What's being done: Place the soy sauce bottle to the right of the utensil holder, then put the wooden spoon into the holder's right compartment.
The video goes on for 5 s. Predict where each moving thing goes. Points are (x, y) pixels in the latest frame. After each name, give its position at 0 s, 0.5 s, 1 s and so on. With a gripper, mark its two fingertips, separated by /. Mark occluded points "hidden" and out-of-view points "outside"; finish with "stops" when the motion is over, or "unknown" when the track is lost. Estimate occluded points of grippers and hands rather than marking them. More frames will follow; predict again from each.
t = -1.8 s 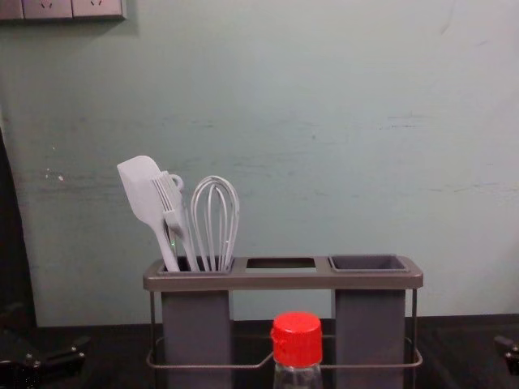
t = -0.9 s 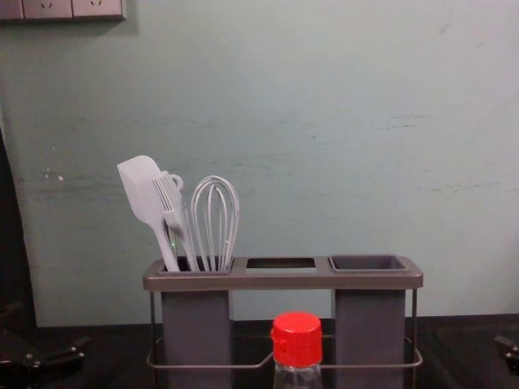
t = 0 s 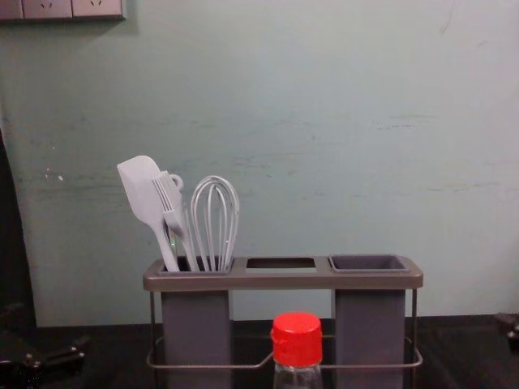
soy sauce bottle with red cap: (297, 357) (297, 357) (297, 357) (297, 357) (297, 357) (297, 357) (297, 357) (297, 357) (295, 358) (306, 351) (346, 342)
robot's right gripper: (502, 324)/outside outside (479, 334)/(509, 286) outside/(414, 336) outside/(358, 336) (269, 386)/(312, 326) (257, 382)/(303, 322) (261, 375)/(300, 324) (274, 360)/(292, 336) (274, 360)/(292, 336) (312, 320)/(328, 296)

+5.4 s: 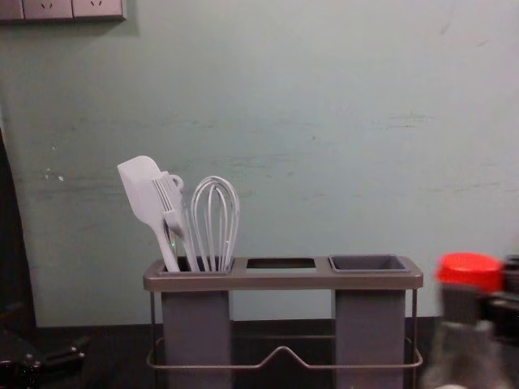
soy sauce bottle with red cap: (467, 332) hidden (509, 316) (502, 318) (489, 321) (478, 323) (471, 324) (464, 324) (461, 325) (463, 330) (463, 330)
robot's right gripper: (434, 301)/(446, 279) outside outside (494, 242)/(509, 233) (471, 250)/(486, 242) (463, 265)/(478, 256) (456, 265)/(471, 255) (448, 262)/(463, 253) (445, 261)/(460, 252) (440, 264)/(464, 249) (435, 265)/(475, 240)

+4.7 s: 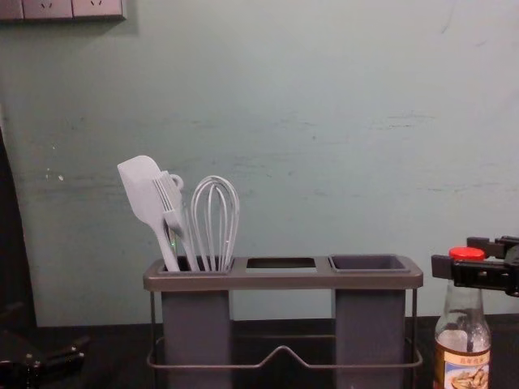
robot's right gripper: (437, 266)/(468, 247) (443, 252)/(484, 225) (466, 215)/(510, 186) (430, 261)/(464, 212) outside/(403, 342) outside outside outside outside outside outside

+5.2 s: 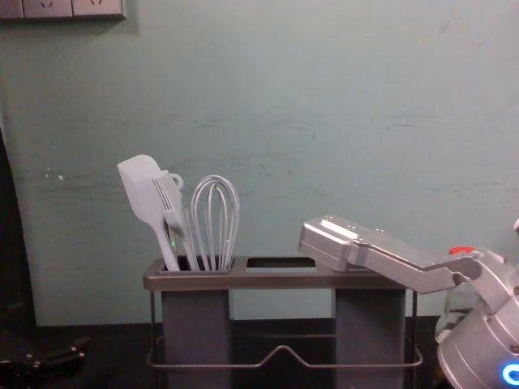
wooden spoon: hidden hidden hidden hidden (385, 273) (392, 181) (377, 109) (355, 123) (334, 138) (332, 152) (342, 162)
robot's right gripper: outside outside outside (312, 360)/(355, 316) (302, 231)/(351, 192) (305, 115)/(358, 81) (309, 57)/(359, 30) (298, 80)/(343, 55) (281, 98)/(324, 75) (273, 118)/(315, 94) (284, 135)/(326, 111)

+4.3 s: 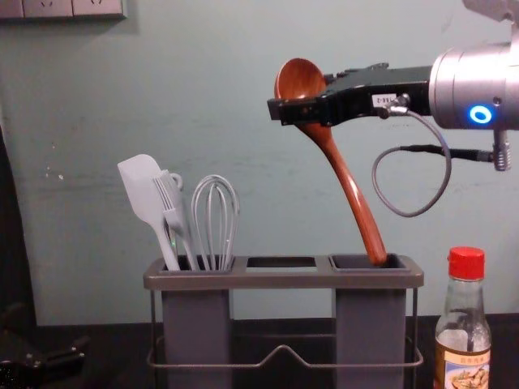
wooden spoon: (328, 148) (338, 158) (348, 168) (355, 189) (361, 219) (366, 248) (359, 258) (348, 263) stops
robot's right gripper: (275, 109)/(318, 85) (277, 135)/(319, 111) (298, 129)/(341, 105) (323, 142)/(366, 119) (327, 173)/(370, 152) (330, 207)/(372, 185) (330, 219)/(371, 197) (327, 220)/(375, 194) (328, 218)/(379, 190) (379, 222)/(442, 189) (442, 287)/outside

